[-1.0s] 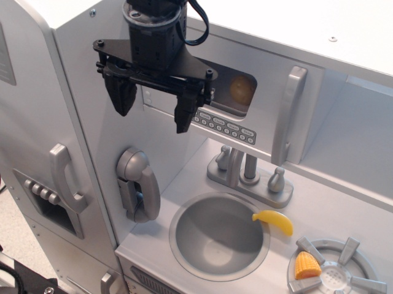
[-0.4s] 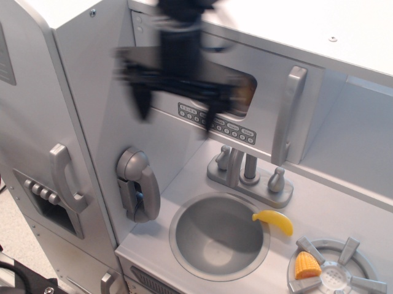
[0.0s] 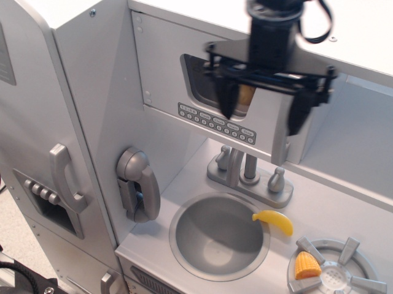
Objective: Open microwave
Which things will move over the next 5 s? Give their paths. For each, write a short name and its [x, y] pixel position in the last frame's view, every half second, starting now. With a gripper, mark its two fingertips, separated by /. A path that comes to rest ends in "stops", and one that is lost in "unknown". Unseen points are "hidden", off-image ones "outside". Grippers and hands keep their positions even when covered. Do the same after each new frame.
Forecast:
white microwave door: [225, 88] [225, 88] [225, 88] [220, 94] [212, 106] [210, 108] [210, 108] [208, 109] [200, 114] [141, 129] [93, 130]
black robot gripper: [228, 119]/[292, 135] [259, 120]/[318, 136] [273, 116]/[319, 129] [256, 132]/[282, 139] [232, 151]/[253, 159] [208, 154]/[259, 178] [309, 183]/[387, 208] [333, 150]/[381, 170] [263, 141]/[320, 164] [171, 144]/[217, 172] [99, 134]/[138, 163]

